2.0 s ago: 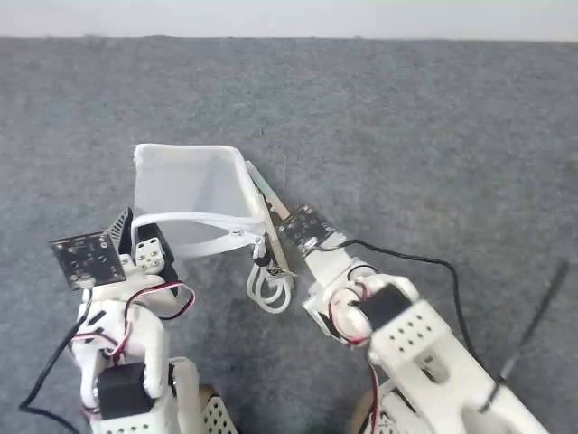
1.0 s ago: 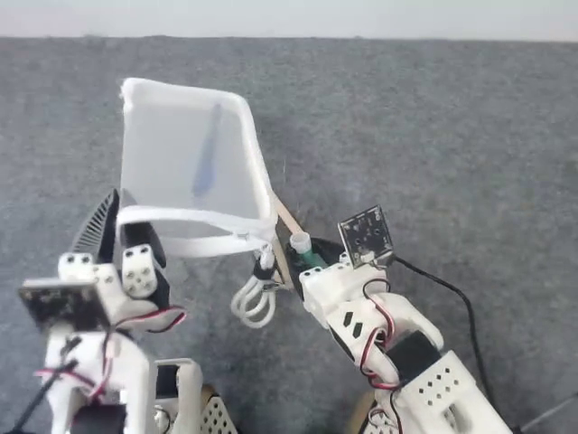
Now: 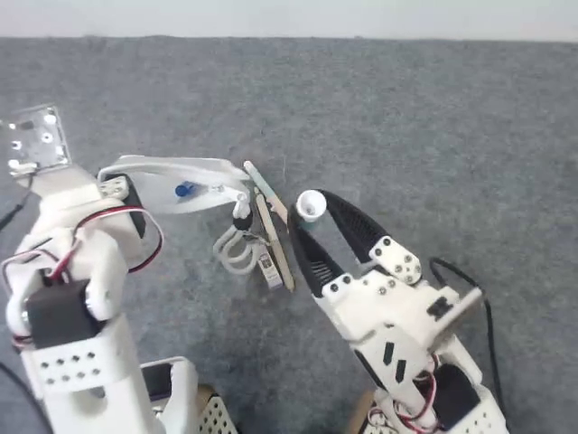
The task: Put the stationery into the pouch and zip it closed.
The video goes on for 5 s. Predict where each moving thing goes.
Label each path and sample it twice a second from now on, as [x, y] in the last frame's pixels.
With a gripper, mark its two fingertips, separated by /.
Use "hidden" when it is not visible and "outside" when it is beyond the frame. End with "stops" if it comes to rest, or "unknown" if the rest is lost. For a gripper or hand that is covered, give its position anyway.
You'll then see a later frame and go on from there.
white mesh zip pouch: [176, 184] [175, 185] [174, 186] [174, 188] [174, 188] [175, 189] [176, 190] [177, 191] [169, 189] [148, 186] [129, 184]
green marker with white cap: [309, 212] [258, 186] [207, 160] [177, 152] [178, 171] [179, 190] [181, 197] [188, 192] [189, 193] [169, 187] [151, 182]
left gripper: [115, 172]/[122, 173] [114, 173]/[122, 174] [114, 174]/[121, 175] [114, 175]/[122, 176] [116, 176]/[123, 177] [117, 177]/[125, 178] [119, 177]/[126, 178] [120, 177]/[127, 178] [112, 177]/[119, 178] [90, 178]/[98, 179] [70, 180]/[78, 180]
right gripper: [292, 206]/[321, 191] [239, 181]/[268, 164] [186, 156]/[215, 137] [154, 150]/[182, 129] [154, 171]/[180, 149] [154, 193]/[177, 168] [157, 200]/[177, 176] [161, 190]/[182, 166] [175, 180]/[197, 154] [219, 158]/[239, 139] [267, 144]/[290, 132]

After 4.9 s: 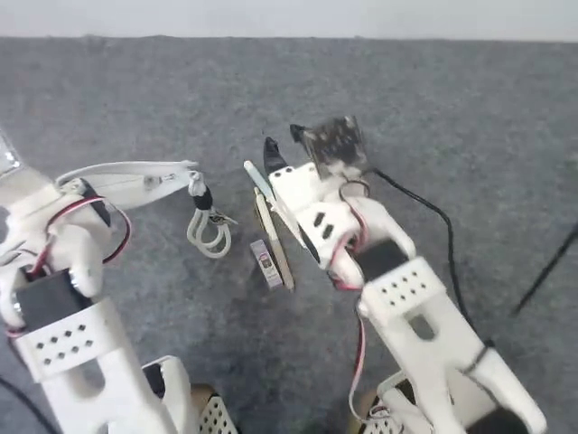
white mesh zip pouch: [129, 184] [129, 184] [129, 184] [129, 184] [129, 184] [129, 184] [129, 184] [153, 178] [163, 179] stops
green marker with white cap: [151, 182] [151, 182] [151, 182] [151, 182] [151, 182] [151, 182] [151, 182] [177, 177] [188, 179] stops
pastel blue and pink pen: [277, 204] [277, 204] [277, 204] hidden hidden hidden [284, 210] [292, 234] [270, 213] [236, 208] [238, 201]
left gripper: [70, 180]/[78, 180] [70, 180]/[78, 180] [70, 180]/[78, 180] [70, 180]/[78, 180] [70, 180]/[78, 180] [70, 180]/[78, 180] [70, 180]/[78, 180] [95, 173]/[102, 172] [106, 170]/[113, 170] stops
right gripper: [268, 137]/[292, 126] [262, 169]/[285, 158] [253, 184]/[275, 172] [249, 185]/[271, 174] [254, 185]/[266, 179] [253, 182]/[265, 176] [252, 180]/[264, 172] [248, 189]/[261, 181] [243, 192]/[259, 182] [217, 200]/[235, 188] [219, 200]/[247, 186]

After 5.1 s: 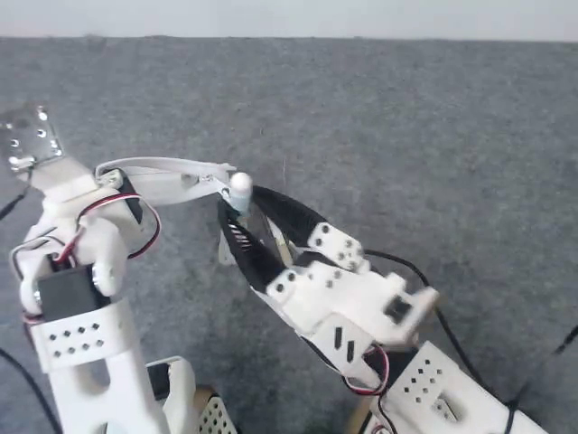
white mesh zip pouch: [164, 180] [166, 182] [167, 182] [167, 183] [167, 183] [167, 183] [167, 183] [159, 183] [145, 185] [134, 185] [134, 185]
pastel blue and pink pen: [240, 199] [218, 167] [194, 175] [175, 181] [177, 183] [179, 185] [181, 187] [173, 188] [160, 188] [150, 188] [150, 188]
left gripper: [107, 170]/[115, 170] [110, 172]/[117, 172] [111, 172]/[118, 172] [111, 173]/[118, 173] [111, 173]/[118, 173] [111, 173]/[118, 173] [111, 173]/[118, 173] [103, 174]/[110, 174] [89, 177]/[96, 177] [79, 178]/[86, 178] [79, 178]/[86, 178]
right gripper: [221, 199]/[251, 185] [195, 171]/[228, 156] [174, 176]/[195, 160] [158, 180]/[170, 163] [163, 180]/[176, 163] [168, 181]/[181, 163] [181, 174]/[196, 156] [224, 173]/[239, 158] [255, 193]/[272, 182] [255, 217]/[275, 205] [259, 225]/[279, 214]

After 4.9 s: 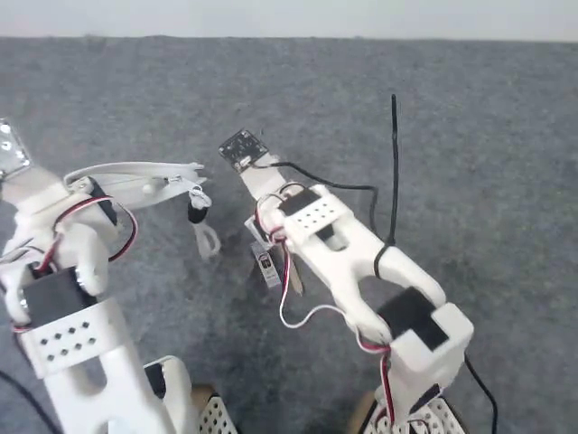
white mesh zip pouch: [134, 185] [134, 185] [134, 185] [138, 185] [157, 184] [176, 183] [190, 185] [196, 190] stops
pastel blue and pink pen: [150, 188] [150, 188] [150, 188] [154, 188] [172, 190] [190, 191] [203, 194] [207, 201] stops
beige pen: [281, 244] [282, 243] [289, 241] [300, 229] [299, 206] [298, 184] [303, 166] [319, 157] [293, 162] [266, 166] [240, 171]
left gripper: [79, 178]/[86, 178] [79, 178]/[86, 178] [79, 178]/[86, 178] [82, 177]/[89, 177] [97, 173]/[105, 174] [112, 170]/[121, 171] [123, 168]/[132, 170] [129, 170]/[138, 173] stops
right gripper: [257, 226]/[278, 214] [263, 222]/[280, 213] [270, 215]/[282, 209] [281, 201]/[293, 195] [284, 182]/[299, 176] [288, 163]/[304, 158] [297, 150]/[318, 146] [315, 146]/[342, 145] [289, 151]/[314, 147] [262, 155]/[286, 149] [236, 159]/[258, 152]

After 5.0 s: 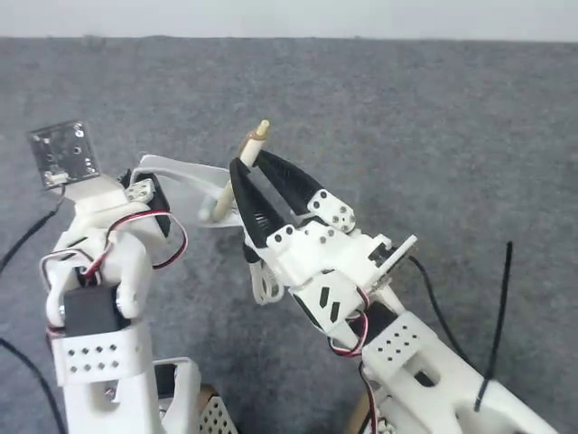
white mesh zip pouch: [198, 191] [197, 187] [197, 184] [196, 181] [195, 181] [195, 181] [191, 180] [185, 177] stops
pastel blue and pink pen: [207, 204] hidden hidden hidden hidden hidden hidden [173, 186] [171, 186] [165, 180] [166, 179]
beige pen: [240, 171] [232, 187] [223, 203] [215, 220] [216, 212] [216, 205] [216, 199] [215, 197] [211, 197] [194, 185] [201, 190]
right gripper: [236, 159]/[258, 152] [225, 181]/[243, 169] [213, 202]/[228, 187] [202, 223]/[213, 204] [201, 214]/[215, 194] [200, 204]/[217, 183] [204, 201]/[221, 182] [217, 209]/[228, 196] [213, 207]/[225, 194] [190, 185]/[207, 171] [220, 187]/[243, 168]

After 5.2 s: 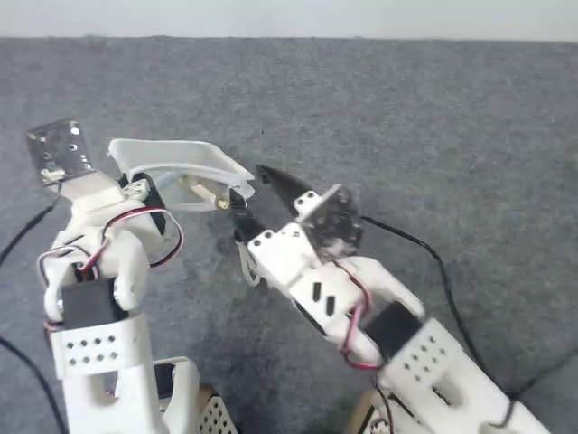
white mesh zip pouch: [182, 175] [182, 173] [219, 158] [209, 145] [198, 132] [191, 125] stops
beige pen: [203, 192] [202, 196] [239, 165] [210, 145] [181, 126] [163, 114] [166, 114] stops
left gripper: [126, 171]/[135, 173] [127, 168]/[136, 170] [155, 132]/[164, 134] [137, 117]/[146, 119] [119, 102]/[127, 103] [108, 93]/[116, 94] [112, 93]/[119, 94] [117, 92]/[124, 93] stops
right gripper: [231, 188]/[257, 166] [270, 179]/[297, 156] [330, 139]/[358, 136] [303, 178]/[329, 171] [275, 217]/[300, 206] [254, 247]/[278, 234] [250, 257]/[271, 246] [254, 256]/[272, 249] [254, 254]/[272, 248] [248, 253]/[266, 245] [240, 243]/[258, 235]

